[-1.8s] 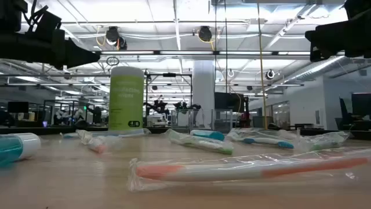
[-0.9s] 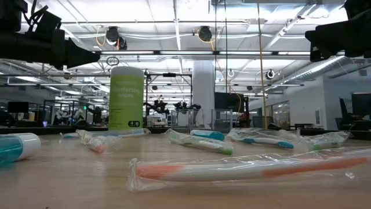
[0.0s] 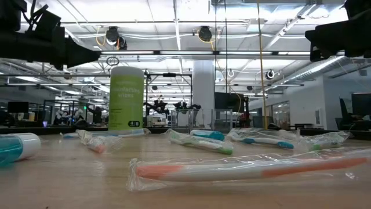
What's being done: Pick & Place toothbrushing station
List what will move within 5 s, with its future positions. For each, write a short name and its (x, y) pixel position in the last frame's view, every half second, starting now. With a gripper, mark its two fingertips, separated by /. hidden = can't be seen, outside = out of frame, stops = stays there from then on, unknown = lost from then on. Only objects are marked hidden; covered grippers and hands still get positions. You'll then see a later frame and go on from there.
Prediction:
blue wrapped toothbrush: (105, 134) (105, 134) (105, 134) (105, 134) (105, 134) (105, 134) (105, 134) (99, 133) (100, 132) (134, 82) (173, 54)
robot's left gripper: (99, 56)/(101, 54) (100, 64)/(100, 62) (106, 56)/(107, 55) (123, 87)/(126, 89) (125, 116)/(127, 117) (123, 135)/(125, 136) (134, 128)/(137, 128) (126, 135)/(128, 135) (126, 135)/(127, 135) (167, 67)/(167, 67) (192, 15)/(192, 15)
robot's right gripper: (317, 31)/(308, 35) (312, 38)/(305, 43) (289, 45)/(286, 48) (280, 61)/(277, 66) (280, 73)/(277, 79) (277, 63)/(273, 66) (275, 57)/(271, 59) stops

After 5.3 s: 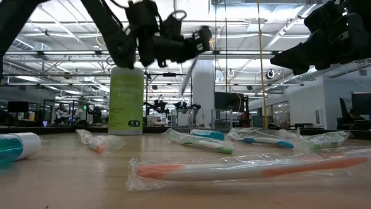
blue wrapped toothbrush: (190, 73) (190, 86) (189, 90) (189, 99) (189, 107) (188, 109) stops
robot's left gripper: (199, 52)/(199, 52) (199, 67)/(199, 67) (195, 67)/(197, 66) (205, 79)/(206, 79) (206, 90)/(209, 90) (188, 78)/(195, 79) (154, 67)/(158, 66) (128, 56)/(131, 53) (125, 58)/(129, 53) (128, 46)/(130, 38) (125, 40)/(126, 32)
robot's right gripper: (275, 57)/(272, 60) (275, 57)/(272, 60) (275, 57)/(272, 60) (275, 57)/(272, 60) (275, 57)/(272, 60) (275, 57)/(272, 60) (275, 57)/(272, 60) (275, 55)/(271, 57) (270, 1)/(267, 4) (200, 9)/(199, 15) (191, 97)/(197, 99)

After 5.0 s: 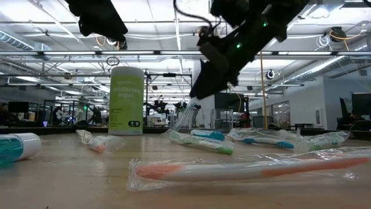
small teal mouthwash bottle: (207, 136) (207, 136) (208, 136) (215, 136) (224, 136) (214, 136) (214, 136) (214, 136) (213, 136) (212, 133) (203, 89)
robot's left gripper: (125, 40)/(126, 32) (128, 42)/(130, 36) (132, 50)/(135, 45) stops
robot's right gripper: (191, 97)/(197, 99) (194, 126)/(202, 128) (192, 126)/(200, 128) (198, 134)/(206, 136) (205, 139)/(210, 140) (203, 137)/(204, 138) (212, 100)/(209, 100) (226, 123)/(216, 121) (229, 144)/(219, 141) (227, 143)/(221, 141) (214, 90)/(210, 85)

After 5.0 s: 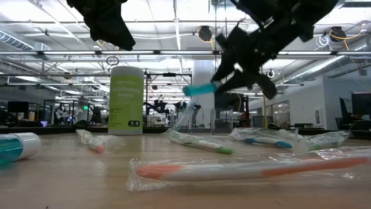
small teal mouthwash bottle: (203, 89) (201, 84) (209, 96) (207, 111) (200, 118) (196, 119) stops
robot's left gripper: (132, 49)/(134, 45) (133, 50)/(135, 45) (133, 50)/(135, 46) (133, 50)/(135, 46) (138, 49)/(140, 45) (138, 52)/(141, 50) (141, 50)/(144, 47) (144, 47)/(147, 44) (145, 46)/(149, 42) (149, 51)/(152, 48) (149, 52)/(152, 48)
robot's right gripper: (214, 90)/(210, 85) (208, 80)/(203, 75) (215, 91)/(210, 88) (212, 102)/(207, 98) (205, 108)/(198, 102) (214, 80)/(210, 73) (237, 61)/(239, 55) (259, 105)/(260, 102) (263, 100)/(268, 98) (270, 116)/(282, 119) (278, 122)/(290, 128)

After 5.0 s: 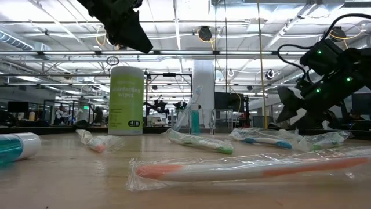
green wrapped toothbrush: (286, 135) (286, 135) (289, 135) (291, 132) (260, 74) (221, 65) (213, 91) (209, 98) (214, 109) stops
robot's left gripper: (149, 52)/(152, 48) (149, 51)/(152, 48) (149, 51)/(152, 48) (149, 51)/(152, 48) (150, 50)/(153, 47) (153, 48)/(155, 44) (153, 47)/(155, 44) (153, 47)/(155, 44) (152, 48)/(155, 44) (152, 48)/(155, 44) (120, 70)/(121, 64)
robot's right gripper: (278, 122)/(290, 128) (278, 129)/(291, 135) (269, 132)/(278, 135) (262, 123)/(264, 124) (234, 48)/(234, 48) (196, 43)/(196, 43) (194, 73)/(195, 73) (193, 69)/(196, 69) (191, 73)/(197, 70) (203, 84)/(206, 75) (202, 49)/(203, 51)

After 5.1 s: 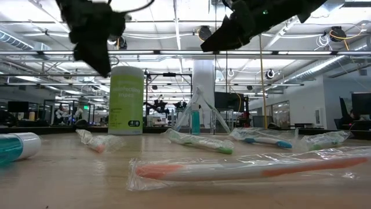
orange wrapped toothbrush: (96, 142) (96, 142) (96, 142) (74, 140) (74, 133) (129, 102) (180, 76) (182, 92) (183, 107) stops
robot's left gripper: (106, 78)/(109, 73) (75, 97)/(86, 95) (78, 129)/(92, 126) (78, 142)/(92, 141) (92, 140)/(93, 140) (169, 71)/(170, 70) (185, 53)/(186, 52) (183, 82)/(187, 81) (173, 76)/(181, 77) (152, 56)/(157, 53) (136, 36)/(139, 18)
robot's right gripper: (202, 47)/(203, 50) (202, 48)/(203, 50) (203, 49)/(202, 47) (203, 50)/(202, 46) (203, 50)/(202, 47) (207, 56)/(204, 52) (209, 60)/(208, 58) stops

